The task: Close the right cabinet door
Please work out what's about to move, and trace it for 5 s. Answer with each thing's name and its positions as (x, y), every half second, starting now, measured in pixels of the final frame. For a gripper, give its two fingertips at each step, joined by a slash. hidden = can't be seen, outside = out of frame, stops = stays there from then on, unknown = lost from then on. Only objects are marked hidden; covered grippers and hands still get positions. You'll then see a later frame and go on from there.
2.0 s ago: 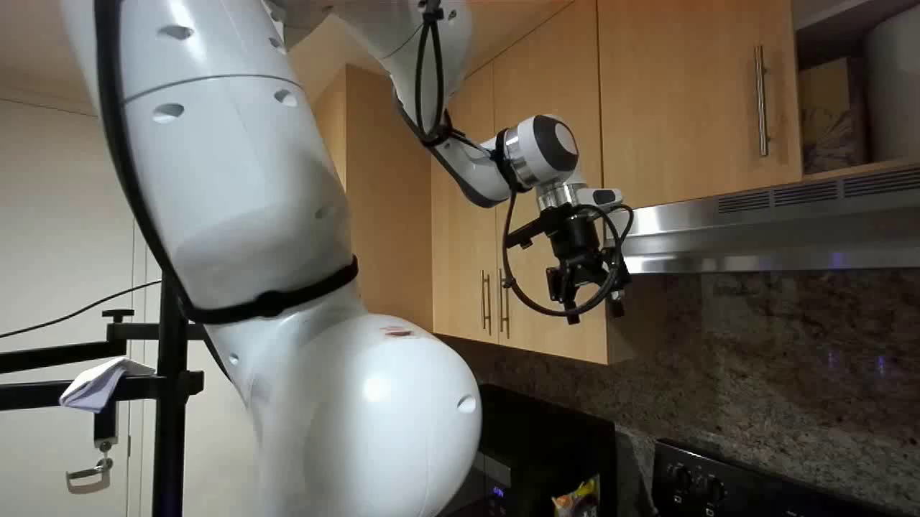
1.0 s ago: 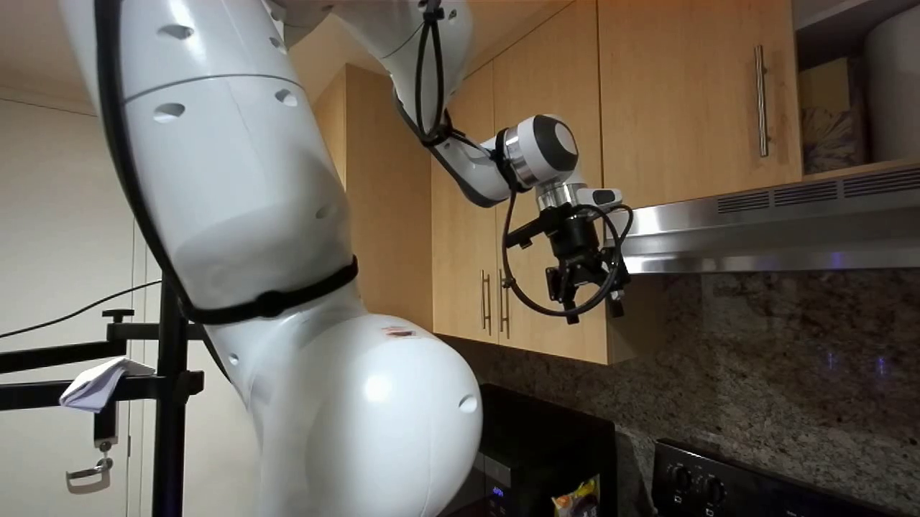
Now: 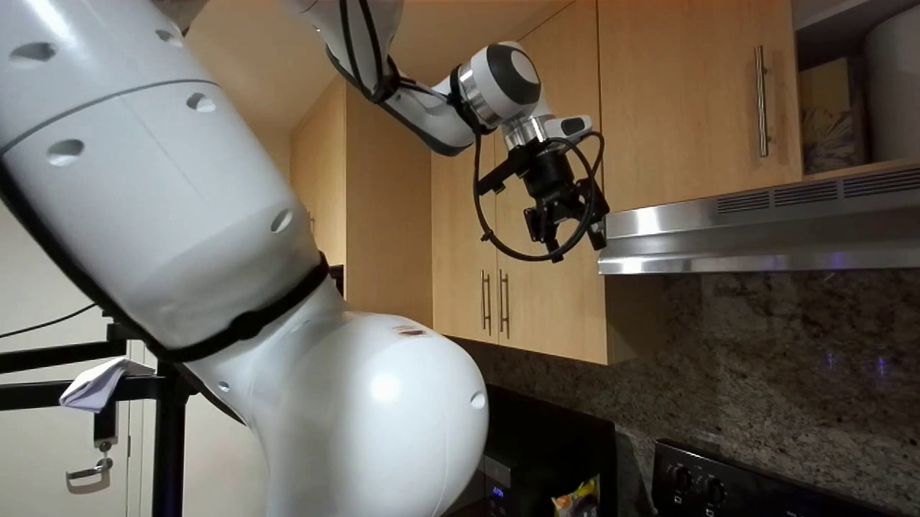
gripper: (599, 247)/(561, 260) (623, 166)/(585, 182) (637, 135)/(598, 155) (658, 83)/(616, 111) outside/(655, 16) outside outside outside outside outside outside

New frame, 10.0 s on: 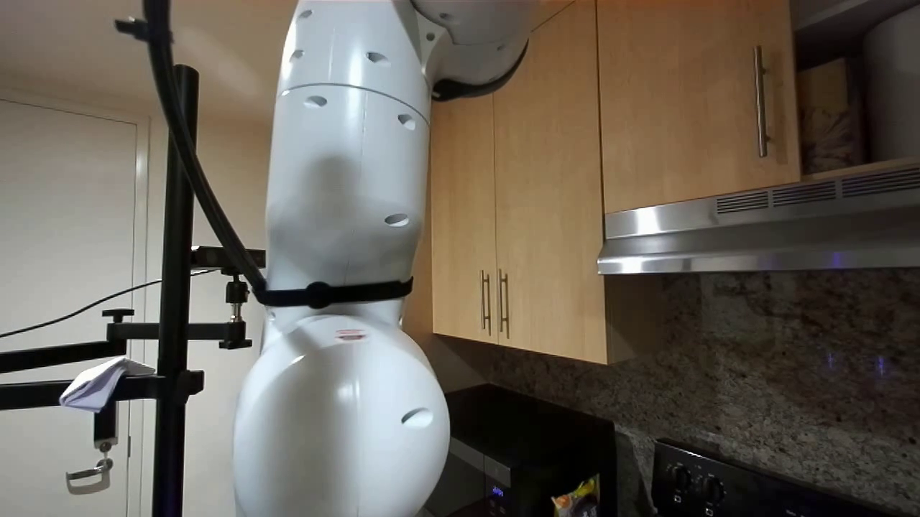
wooden cabinet door with metal handle: hidden (894, 57) (891, 59) (889, 61) (888, 62) (888, 62) (883, 62) (878, 65) (873, 68) (868, 70) (862, 74)
gripper: outside outside outside outside outside outside outside outside outside outside outside/(823, 8)

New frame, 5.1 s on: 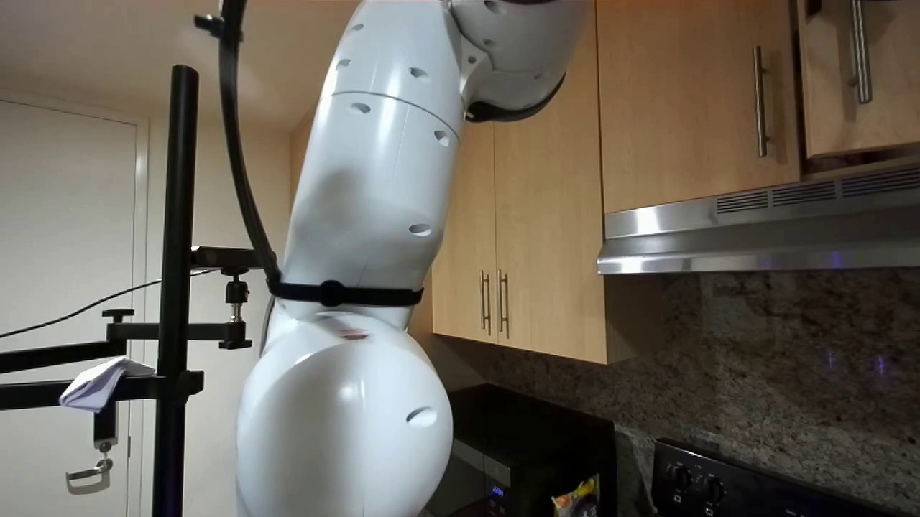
gripper: outside/(820, 13) (876, 11)/(793, 29) (861, 20)/(782, 38) (854, 28)/(777, 47) (855, 36)/(780, 55) (859, 39)/(784, 59) (870, 27)/(791, 50) (882, 7)/(793, 35) outside/(842, 35) outside/(871, 56) outside/(873, 55)

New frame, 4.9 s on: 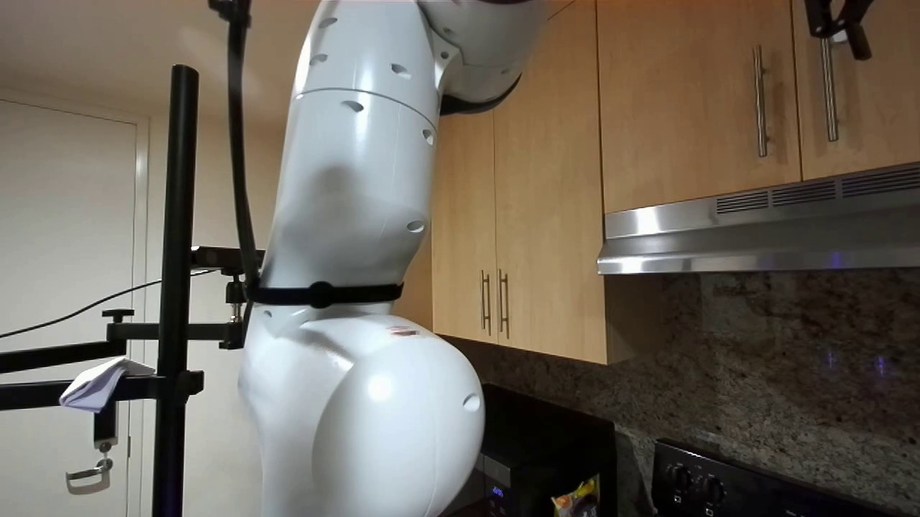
gripper: outside/(872, 55) outside/(885, 56) outside/(909, 60) outside outside outside/(849, 183) (905, 179)/(785, 198) (914, 187)/(792, 205) (902, 243)/(782, 252) (837, 332)/(729, 325) (813, 375)/(708, 371)

